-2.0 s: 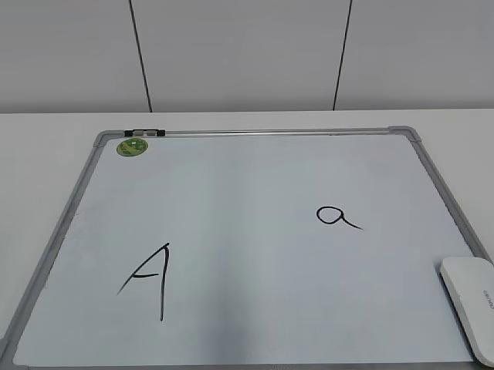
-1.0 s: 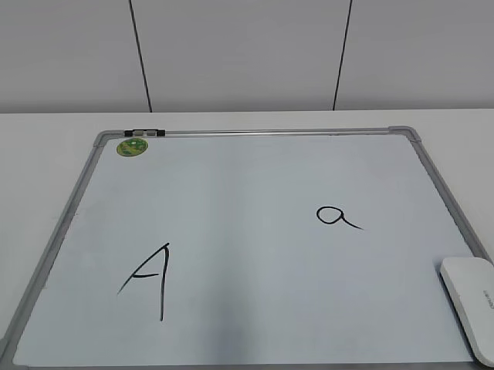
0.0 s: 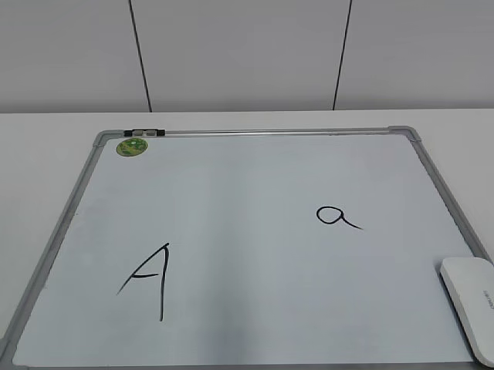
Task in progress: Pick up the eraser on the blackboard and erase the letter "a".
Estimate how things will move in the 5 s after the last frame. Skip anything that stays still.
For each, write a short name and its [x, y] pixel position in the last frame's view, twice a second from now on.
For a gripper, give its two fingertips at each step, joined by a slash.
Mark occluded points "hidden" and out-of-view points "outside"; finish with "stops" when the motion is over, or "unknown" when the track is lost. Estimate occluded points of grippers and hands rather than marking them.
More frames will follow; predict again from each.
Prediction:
robot's left gripper: outside outside outside/[32, 179] [34, 176]/[78, 178] [59, 196]/[91, 195] [72, 206]/[92, 202] [79, 217]/[94, 212] [83, 212]/[94, 208] stops

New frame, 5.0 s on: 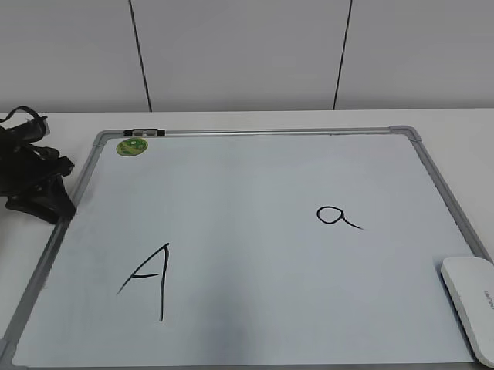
white rectangular eraser: [478, 311] [478, 311] [478, 311] [478, 311] [478, 311] [478, 311] [478, 311] [478, 311] [472, 290] [464, 258] [437, 227]
robot's right gripper: outside outside outside outside outside [474, 296]/outside [462, 308]/outside [456, 319]/outside [459, 318]/outside [464, 286]/outside [408, 230]/[446, 225]

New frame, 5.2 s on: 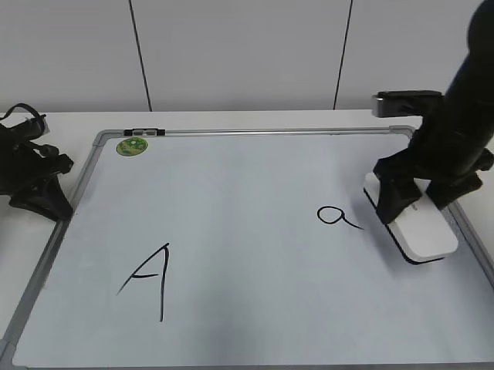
white rectangular eraser: [410, 217] [374, 209] [363, 212] [344, 212] [343, 207] [353, 195] [402, 154] [439, 165] [463, 196] [450, 212] [446, 209]
robot's right gripper: [384, 224]/[419, 217] [352, 211]/[382, 204] [339, 219]/[368, 210] [284, 238]/[310, 223] [291, 222]/[318, 208] [334, 205]/[362, 196] [378, 158]/[410, 153] [413, 143]/[449, 138] [441, 192]/[479, 192] [424, 213]/[459, 213] [415, 210]/[455, 211]

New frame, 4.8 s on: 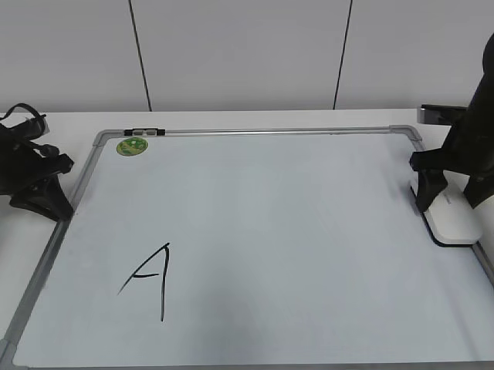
robot's left gripper: [91, 210]/[93, 210] [90, 211]/[94, 209] [73, 187]/[97, 180] [25, 102]/[57, 99] outside outside outside outside outside stops
robot's right gripper: [420, 211]/[456, 211] [414, 185]/[455, 186] [427, 110]/[470, 111] [490, 53]/outside outside outside outside outside outside outside outside

